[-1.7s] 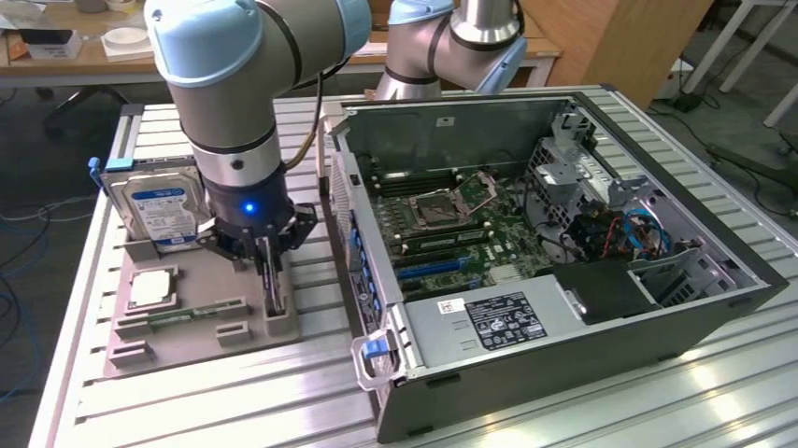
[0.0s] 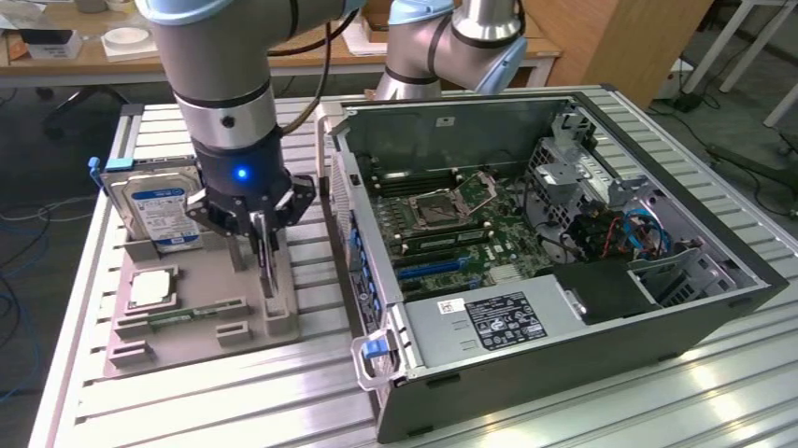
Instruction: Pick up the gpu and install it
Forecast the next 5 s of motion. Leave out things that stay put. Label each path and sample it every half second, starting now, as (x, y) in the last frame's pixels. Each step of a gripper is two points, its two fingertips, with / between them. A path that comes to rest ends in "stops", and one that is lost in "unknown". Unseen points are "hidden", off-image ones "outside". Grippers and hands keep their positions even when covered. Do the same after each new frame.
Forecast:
green graphics card with black cooler: (266, 260) (265, 256) (264, 251) (263, 246) (261, 241) (260, 234) (258, 226) (257, 219) (255, 211) (254, 202) (252, 192)
gripper: (273, 248)/(259, 250) (273, 244)/(258, 247) (272, 241)/(257, 243) (271, 236)/(256, 239) (270, 230)/(255, 233) (269, 224)/(253, 227) (268, 218)/(252, 220) (267, 211)/(250, 213) (265, 203)/(249, 206) (264, 195)/(247, 197) (262, 186)/(245, 188)

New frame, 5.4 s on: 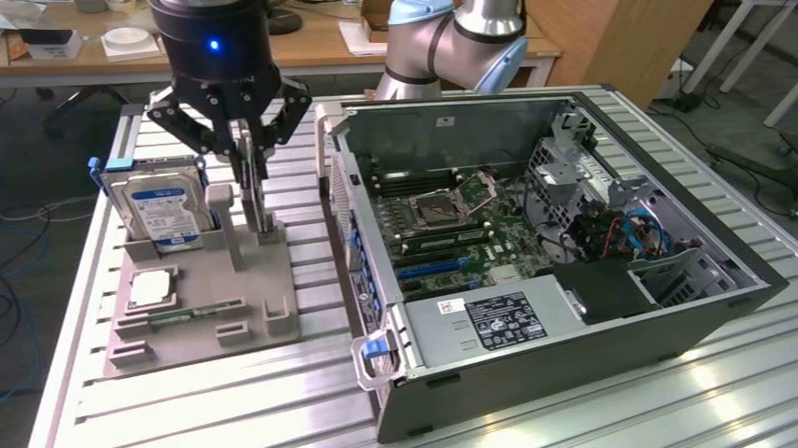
green graphics card with black cooler: (249, 182) (248, 172) (248, 166) (250, 165) (251, 164) (266, 162) (277, 160) (283, 159) (285, 158) (288, 157) (299, 155)
gripper: (261, 178)/(243, 180) (259, 169)/(241, 171) (258, 162)/(240, 164) (258, 163)/(240, 165) (260, 163)/(242, 165) (275, 161)/(257, 164) (286, 160)/(268, 163) (291, 160)/(273, 162) (292, 159)/(274, 162) (296, 159)/(278, 161) (306, 158)/(289, 160)

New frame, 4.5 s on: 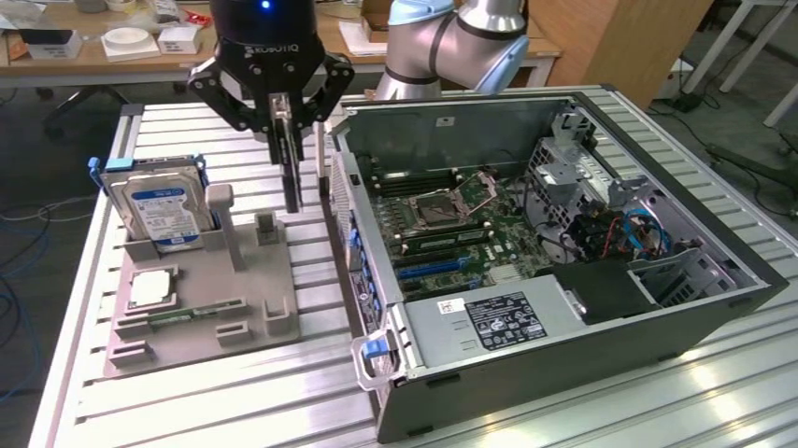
green graphics card with black cooler: (288, 157) (299, 155) (313, 153) (325, 152) (336, 152) (350, 151) (363, 150) (374, 149) (384, 148) (397, 146) (408, 146)
gripper: (296, 159)/(278, 161) (306, 158)/(289, 160) (318, 156)/(301, 159) (330, 155)/(312, 158) (341, 154)/(324, 156) (354, 153)/(338, 155) (366, 152)/(350, 154) (376, 151)/(360, 153) (385, 150)/(369, 152) (396, 149)/(380, 151) (407, 148)/(392, 150)

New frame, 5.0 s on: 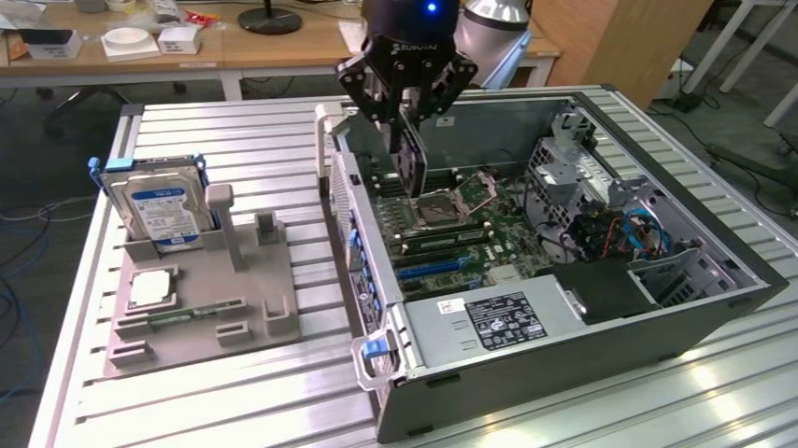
green graphics card with black cooler: (408, 146) (419, 144) (431, 143) (443, 142) (455, 141) (466, 141) (477, 139) (494, 138) (504, 138) (511, 137) (513, 137)
gripper: (407, 148)/(392, 150) (417, 147)/(402, 149) (428, 146)/(413, 148) (439, 145)/(424, 147) (450, 144)/(436, 146) (461, 143)/(447, 145) (472, 142)/(458, 144) (490, 140)/(476, 142) (500, 140)/(486, 141) (510, 139)/(497, 141) (518, 138)/(505, 140)

